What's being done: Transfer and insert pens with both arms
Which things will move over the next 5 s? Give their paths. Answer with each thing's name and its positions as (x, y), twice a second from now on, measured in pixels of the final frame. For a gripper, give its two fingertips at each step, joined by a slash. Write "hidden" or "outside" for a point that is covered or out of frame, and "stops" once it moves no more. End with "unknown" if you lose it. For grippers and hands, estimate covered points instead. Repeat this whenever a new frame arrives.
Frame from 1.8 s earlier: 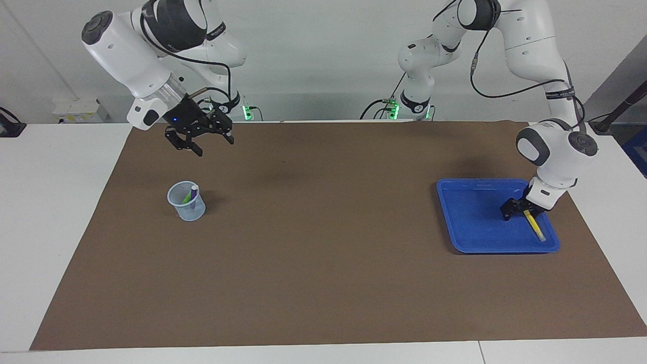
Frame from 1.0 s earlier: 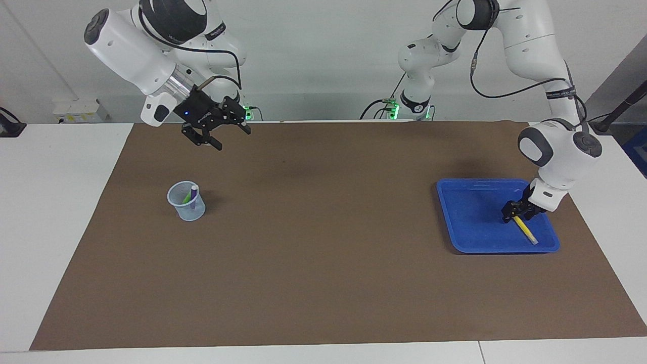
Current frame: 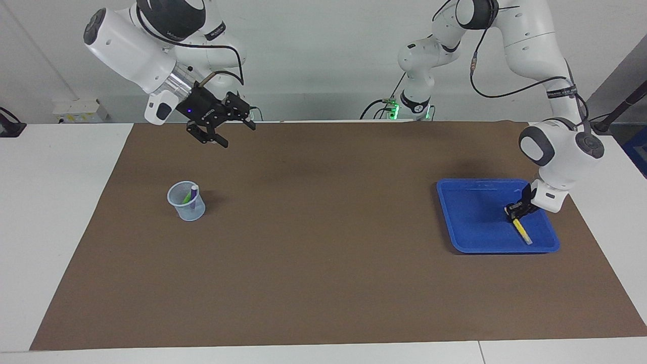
yellow pen: (519, 226) (518, 208) (483, 194) (447, 172) (405, 158) (368, 146) (345, 132) (342, 126) stops
robot's left gripper: (511, 221)/(516, 220) (510, 204)/(513, 202) (473, 192)/(474, 188) (439, 174)/(440, 169) (400, 158)/(399, 153) (360, 149)/(359, 145) (337, 132)/(336, 127) (332, 126)/(332, 122) stops
robot's right gripper: (228, 144)/(254, 128) (238, 141)/(262, 123) (262, 132)/(284, 111) (279, 125)/(300, 102) (295, 121)/(315, 96) (310, 119)/(330, 97) (314, 127)/(332, 109) (317, 126)/(331, 113) (321, 124)/(331, 114) stops

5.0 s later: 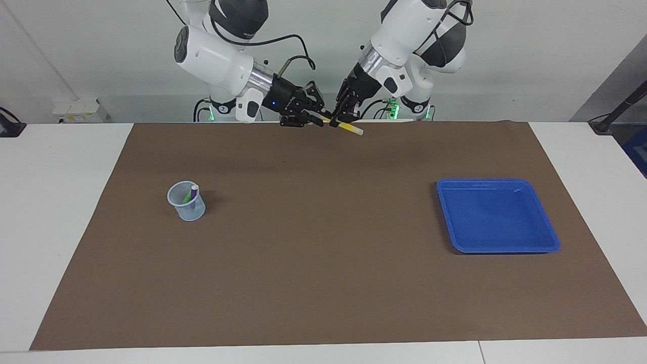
yellow pen: (342, 124) (342, 124) (342, 125) (332, 132) (307, 146) (264, 164) (226, 170) (204, 168) (187, 169) (181, 171) (181, 176)
robot's left gripper: (333, 125)/(333, 121) (334, 125)/(333, 121) (334, 126)/(333, 119) (349, 124)/(347, 100) (442, 142)/(436, 119) (499, 143)/(497, 124) (506, 140)/(514, 123) (518, 159)/(531, 143) (515, 182)/(531, 167) (497, 181)/(520, 170) (491, 168)/(518, 163)
robot's right gripper: (323, 123)/(330, 116) (325, 122)/(330, 118) (326, 122)/(330, 118) (320, 126)/(325, 122) (296, 142)/(301, 139) (256, 159)/(262, 157) (218, 165)/(225, 164) (196, 162)/(202, 161) (178, 161)/(185, 159) (170, 162)/(177, 161) (173, 167)/(179, 166)

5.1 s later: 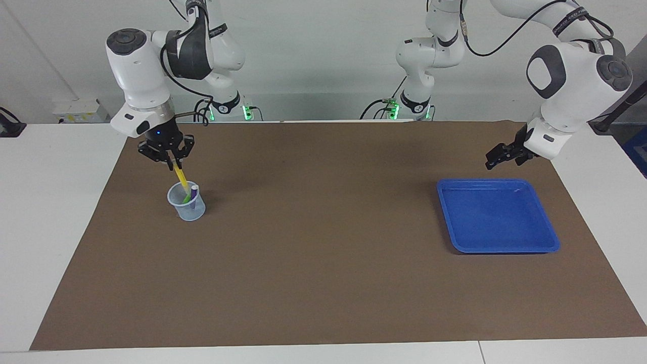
yellow pen: (181, 177) (181, 188) (182, 196) stops
robot's left gripper: (490, 167)/(518, 163) (497, 155)/(527, 152) (499, 154)/(529, 151) (497, 146)/(527, 143) (494, 147)/(523, 144) (496, 144)/(525, 141) (490, 144)/(520, 142) (480, 142)/(510, 141) stops
robot's right gripper: (172, 168)/(179, 167) (172, 179)/(178, 178) (173, 188)/(179, 187) (164, 190)/(188, 186) (149, 178)/(183, 172) (135, 161)/(173, 155) (133, 152)/(172, 145) (131, 151)/(172, 144) (141, 153)/(180, 147) (137, 154)/(177, 148) (122, 154)/(161, 151)

